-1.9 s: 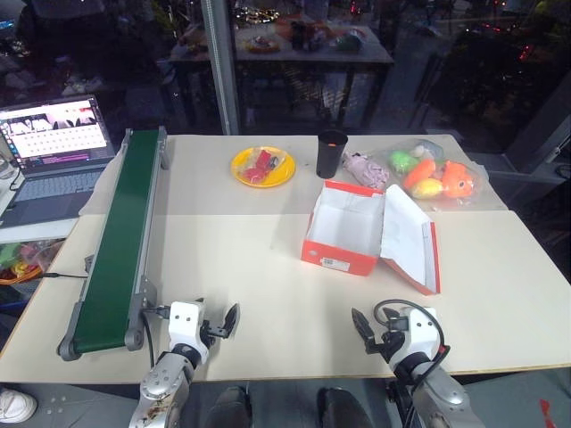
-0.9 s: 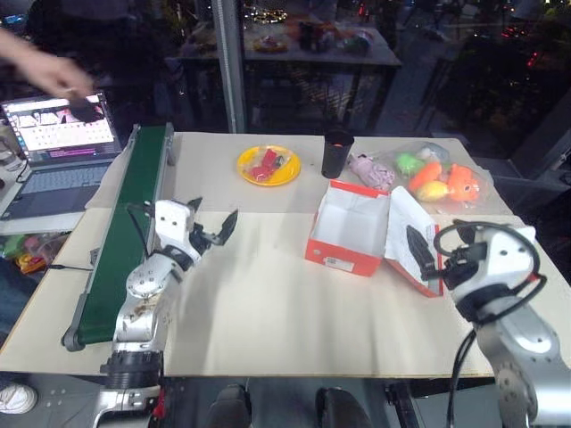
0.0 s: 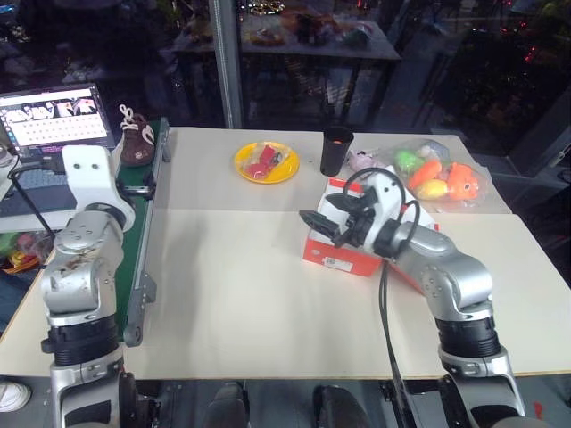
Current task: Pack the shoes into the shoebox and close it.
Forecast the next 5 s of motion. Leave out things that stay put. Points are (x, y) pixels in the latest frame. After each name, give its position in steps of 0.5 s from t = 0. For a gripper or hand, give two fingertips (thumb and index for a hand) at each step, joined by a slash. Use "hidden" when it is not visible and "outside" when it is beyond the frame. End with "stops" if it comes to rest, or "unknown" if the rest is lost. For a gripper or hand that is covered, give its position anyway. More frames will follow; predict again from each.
brown shoe with white laces: (137, 142) (131, 163) (117, 190) (189, 155) (267, 130) (315, 137) (350, 135) (351, 195) (360, 224) (371, 230) (367, 231)
red shoebox with hinged lid: (368, 234) (368, 234) (368, 234) (368, 234) (368, 234) (368, 234) (368, 234) (368, 234) (372, 235) (384, 235) (383, 233)
left gripper: (103, 168)/(150, 171) (71, 168)/(114, 171) (98, 179)/(131, 183) (175, 149)/(197, 155) (257, 126)/(269, 135) (303, 131)/(317, 139) (277, 123)/(312, 129) (243, 119)/(282, 123) (229, 125)/(269, 127) (209, 137)/(249, 138) (141, 173)/(186, 175)
right gripper: (299, 211)/(325, 196) (261, 220)/(285, 199) (260, 223)/(284, 200) (275, 170)/(291, 160) (306, 118)/(309, 124) (322, 121)/(325, 125) (360, 131)/(368, 128) (358, 190)/(363, 184) (361, 221)/(365, 211) (350, 225)/(358, 205) (308, 199)/(333, 188)

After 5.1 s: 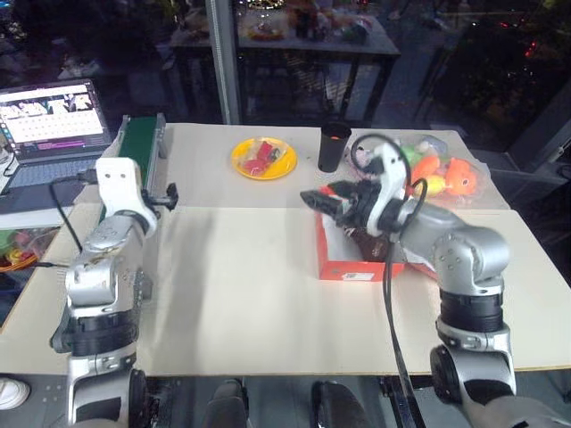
brown shoe with white laces: hidden (114, 99) (134, 122) (133, 145) (128, 169) (122, 194) (146, 162) (292, 106) (329, 125) (363, 136) (350, 225)
left gripper: (128, 180)/(173, 183) (116, 211)/(163, 212) (110, 212)/(158, 213) (99, 202)/(145, 202) (95, 198)/(140, 201) (100, 199)/(144, 202) (128, 167)/(162, 173) (285, 126)/(302, 135) (324, 143)/(342, 152) (266, 128)/(301, 137) (248, 135)/(284, 142)
right gripper: (300, 193)/(327, 185) (289, 223)/(315, 204) (275, 231)/(299, 209) (266, 233)/(289, 209) (269, 232)/(292, 207) (270, 231)/(294, 206) (269, 217)/(294, 193) (326, 111)/(325, 123) (343, 108)/(342, 119) (372, 130)/(380, 120) (360, 226)/(368, 215)
human hand: outside (104, 85)/(120, 86) (26, 113)/(39, 108) outside outside outside outside outside outside outside outside

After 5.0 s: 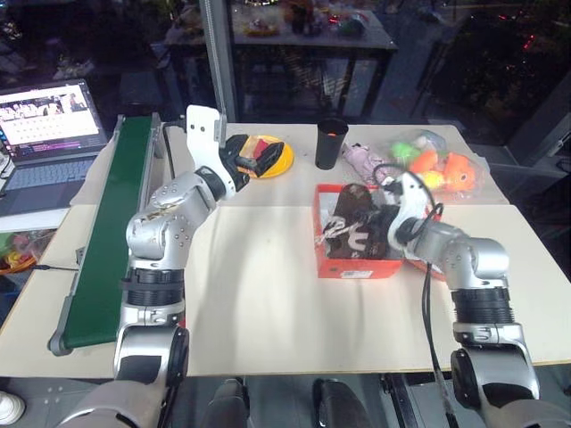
brown shoe with white laces: (350, 225) (356, 253) (356, 255) (356, 255) (355, 255) (353, 255) (352, 254) hidden hidden hidden hidden
red shoebox with hinged lid: (383, 233) (380, 243) (382, 243) (382, 243) (381, 243) (380, 243) (378, 243) (369, 244) (363, 245) stops
left gripper: (248, 135)/(284, 142) (245, 138)/(282, 144) (249, 143)/(285, 149) (286, 182)/(308, 211) (298, 208)/(311, 243) (288, 208)/(301, 243) (278, 208)/(292, 243) (281, 206)/(294, 241) (281, 207)/(296, 241) (274, 216)/(292, 246) (267, 225)/(289, 252)
right gripper: (360, 226)/(368, 215) (345, 249)/(339, 225) (347, 239)/(341, 217) (378, 217)/(404, 208) (414, 269)/(434, 266) (417, 262)/(434, 257) (419, 254)/(434, 248) (442, 226)/(453, 224) (439, 209)/(451, 211) (432, 226)/(454, 228) (425, 244)/(457, 244)

